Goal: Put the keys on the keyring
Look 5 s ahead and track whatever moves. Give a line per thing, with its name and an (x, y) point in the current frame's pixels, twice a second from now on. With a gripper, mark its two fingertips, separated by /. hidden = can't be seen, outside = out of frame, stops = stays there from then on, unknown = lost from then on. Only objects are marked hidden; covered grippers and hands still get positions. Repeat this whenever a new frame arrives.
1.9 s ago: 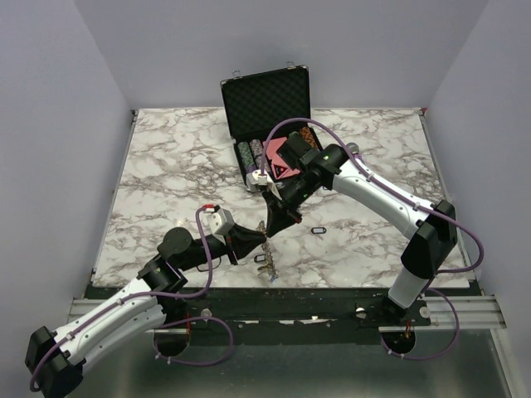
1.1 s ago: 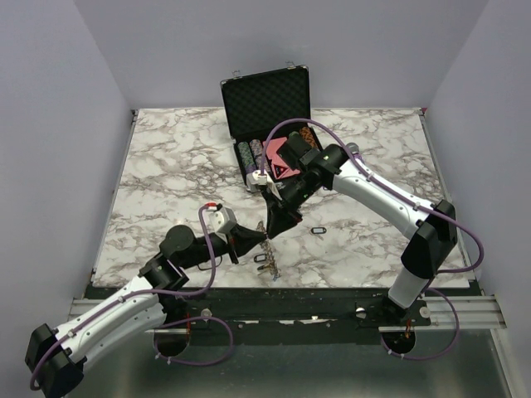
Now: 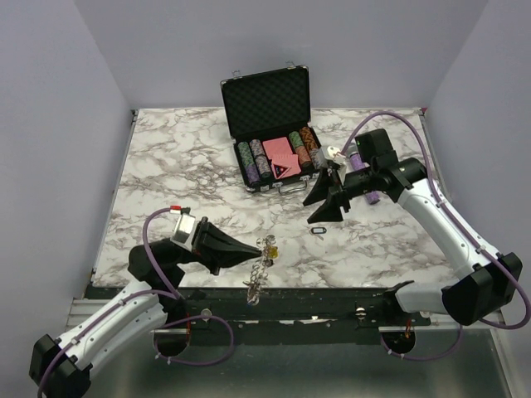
metal keyring with keys: (261, 268) (259, 261) (250, 255) (246, 248) (246, 256) (246, 254) (246, 257) (244, 257) stops
robot's left gripper: (260, 251)/(260, 251) (258, 240)/(258, 240) (244, 239)/(244, 239) (240, 232)/(240, 232) (246, 237)/(246, 237) (242, 239)/(242, 239) stops
robot's right gripper: (307, 220)/(303, 204) (309, 218)/(306, 202) (310, 216)/(306, 197) (305, 221)/(300, 203) (306, 215)/(309, 192) (318, 216)/(324, 204) (316, 227)/(323, 219) (312, 228)/(317, 223) (310, 229)/(314, 225) stops

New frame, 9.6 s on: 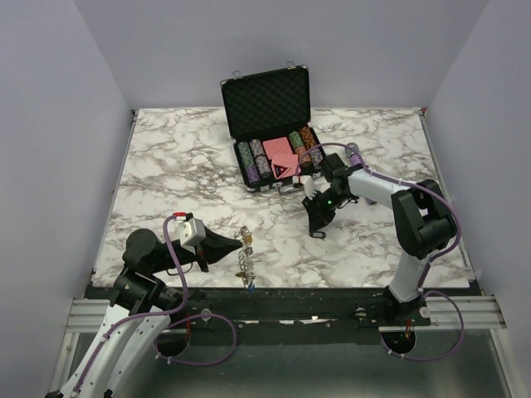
metal keyring with keys: (246, 258) (245, 258) (244, 258) (248, 252) (257, 239) (269, 232) (275, 236) (290, 248) (295, 248) (289, 242) (284, 247)
key with black tag: (318, 235) (318, 235) (317, 235) (307, 210) (301, 196) (305, 205) (308, 221) (307, 225) (307, 233) (308, 235) (305, 238)
robot's left gripper: (242, 243)/(242, 243) (242, 243)/(242, 243) (242, 243)/(242, 243) (245, 240)/(245, 240) (254, 223)/(254, 223) (269, 215)/(269, 215) (274, 218)/(274, 218) (289, 224)/(289, 224) (294, 222)/(294, 222) (294, 224)/(294, 224) (279, 228)/(279, 228)
robot's right gripper: (310, 231)/(311, 230) (309, 233)/(310, 232) (309, 233)/(309, 233) (305, 212)/(305, 212) (302, 186)/(302, 186) (304, 197)/(304, 197) (314, 218)/(314, 218) (309, 219)/(309, 219) (308, 225)/(308, 225) (309, 227)/(309, 227) (305, 232)/(305, 232)

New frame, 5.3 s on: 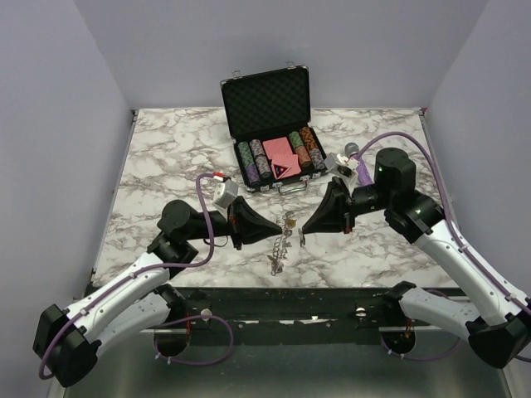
key with black tag: (302, 237) (299, 238) (296, 238) (293, 238) (292, 236) (291, 234) (289, 231) (287, 230) stops
robot's left gripper: (282, 228)/(282, 228) (280, 228)/(280, 228) (278, 223)/(278, 223) (278, 225)/(278, 225) (276, 228)/(276, 228) (276, 226)/(276, 226) (275, 223)/(275, 223) stops
robot's right gripper: (302, 229)/(302, 229) (298, 226)/(298, 226) (295, 228)/(295, 228) (294, 230)/(294, 230) (293, 228)/(293, 228) (292, 226)/(292, 226) (290, 224)/(290, 224) (289, 221)/(289, 221) stops

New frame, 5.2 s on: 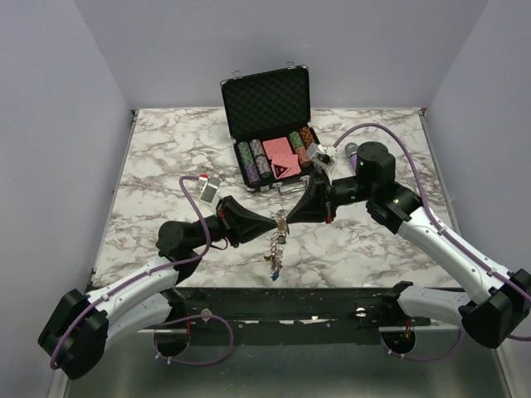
metal keyring with keys: (278, 244) (275, 240) (278, 242) (281, 244) (277, 250) (272, 259) (271, 257) (275, 251) (278, 246) (274, 239) (273, 238)
key with black tag: (284, 232) (286, 229) (284, 231) (285, 233) (287, 236) (294, 241) (296, 243) (294, 239) (294, 232) (297, 218) (295, 219)
robot's left gripper: (276, 221)/(276, 221) (276, 220)/(276, 220) (277, 220)/(277, 220) (280, 222)/(280, 222) (276, 230)/(276, 230) (269, 241)/(269, 241) (277, 238)/(277, 238) (276, 224)/(276, 224) (276, 221)/(276, 221) (272, 212)/(272, 212) (273, 205)/(273, 205)
robot's right gripper: (286, 219)/(286, 219) (286, 219)/(286, 219) (285, 220)/(285, 220) (285, 221)/(285, 221) (289, 228)/(289, 228) (295, 233)/(295, 233) (297, 236)/(297, 236) (295, 231)/(295, 231) (295, 226)/(295, 226) (299, 212)/(299, 212) (293, 206)/(293, 206)

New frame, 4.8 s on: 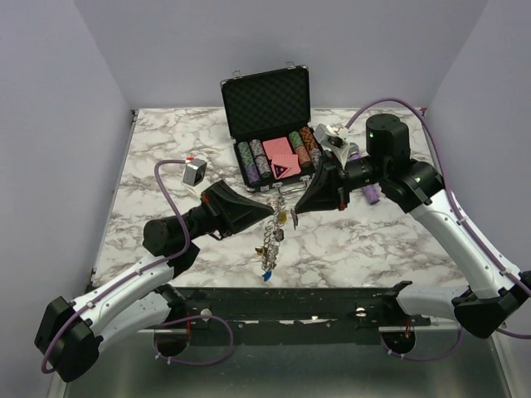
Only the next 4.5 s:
metal keyring with keys: (273, 236) (274, 240) (275, 244) (276, 248) (279, 243) (280, 240) (280, 238) (280, 239) stops
robot's left gripper: (271, 207)/(271, 207) (274, 203)/(274, 203) (277, 208)/(277, 208) (278, 225)/(278, 225) (282, 222)/(282, 222) stops
robot's right gripper: (295, 209)/(295, 209) (292, 203)/(292, 203) (292, 207)/(292, 207) (296, 218)/(296, 218) (294, 221)/(294, 221) (293, 219)/(293, 219) stops

